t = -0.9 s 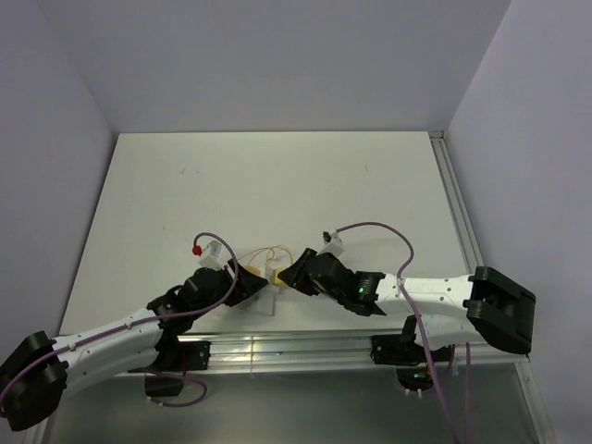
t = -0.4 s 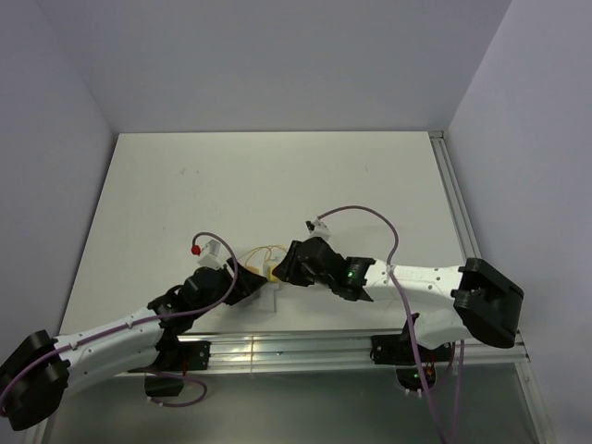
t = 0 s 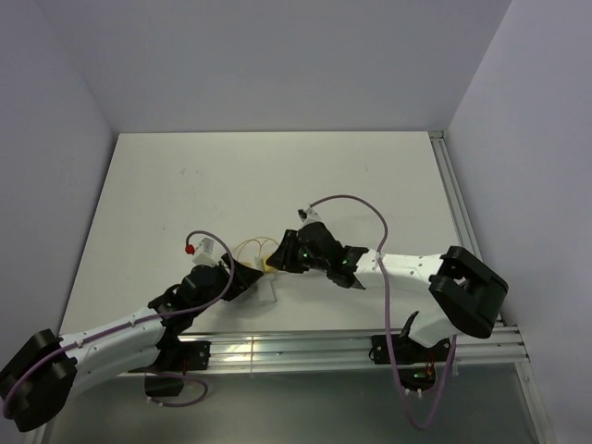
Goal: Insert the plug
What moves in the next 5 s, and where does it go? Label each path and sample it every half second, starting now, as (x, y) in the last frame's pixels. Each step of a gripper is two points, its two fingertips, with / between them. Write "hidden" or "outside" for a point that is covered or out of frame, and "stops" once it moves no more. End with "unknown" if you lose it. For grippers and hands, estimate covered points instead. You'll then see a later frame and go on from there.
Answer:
white socket adapter: (263, 282) (259, 278) (257, 276) (261, 283) (265, 285) (279, 266) (293, 259) (287, 256) (261, 253) (249, 254) (246, 253)
yellow plug with wire: (270, 265) (263, 259) (259, 255) (266, 263) (276, 268) (298, 253) (311, 242) (302, 238) (279, 238) (269, 240) (265, 240)
robot's left gripper: (250, 281)/(262, 274) (247, 278)/(257, 270) (246, 277)/(256, 269) (252, 285)/(262, 278) (252, 284)/(265, 279) (264, 261)/(280, 261) (289, 252)/(301, 251) (281, 253)/(291, 246) (250, 247)/(266, 242) (242, 249)/(261, 246) (236, 247)/(255, 244)
robot's right gripper: (267, 263)/(273, 264) (258, 260)/(265, 259) (257, 257)/(263, 255) (255, 269)/(270, 265) (291, 241)/(309, 239) (317, 259)/(334, 259) (333, 257)/(348, 258) (327, 271)/(340, 271) (321, 272)/(334, 273) stops

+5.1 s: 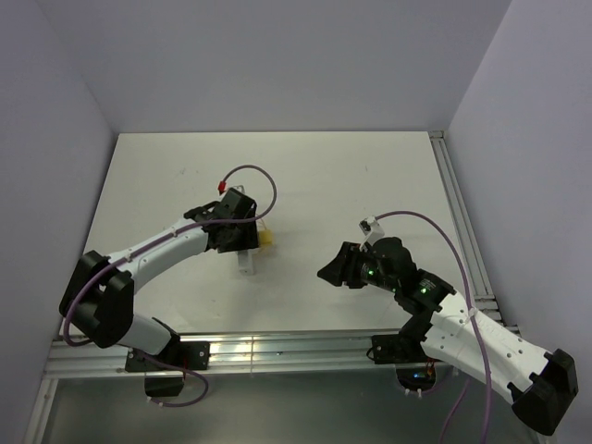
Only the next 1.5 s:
robot's left gripper: (235, 247)/(255, 244) (233, 247)/(259, 244) (210, 231)/(240, 221) (212, 242)/(234, 239)

